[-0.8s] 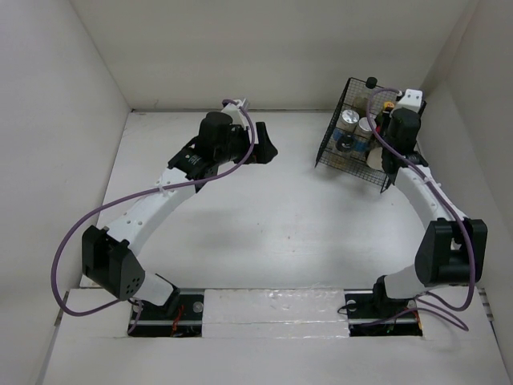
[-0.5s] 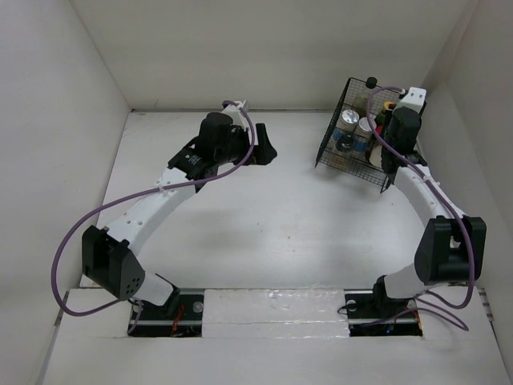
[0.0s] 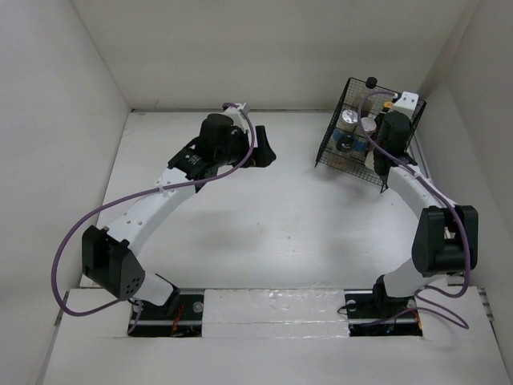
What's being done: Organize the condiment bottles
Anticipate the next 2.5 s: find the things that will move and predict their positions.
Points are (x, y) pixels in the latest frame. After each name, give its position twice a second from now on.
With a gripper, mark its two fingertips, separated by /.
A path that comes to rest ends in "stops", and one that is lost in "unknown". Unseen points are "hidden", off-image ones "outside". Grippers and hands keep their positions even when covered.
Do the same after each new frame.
robot's left gripper: (249, 155)/(276, 156) (249, 156)/(276, 157) (250, 158)/(277, 159) (251, 166)/(277, 167) (246, 176)/(271, 177) (242, 176)/(268, 176)
robot's right gripper: (388, 122)/(396, 124) (385, 125)/(393, 128) (395, 120)/(404, 122) (392, 124)/(400, 126) (375, 132)/(383, 135) (376, 142)/(384, 145)

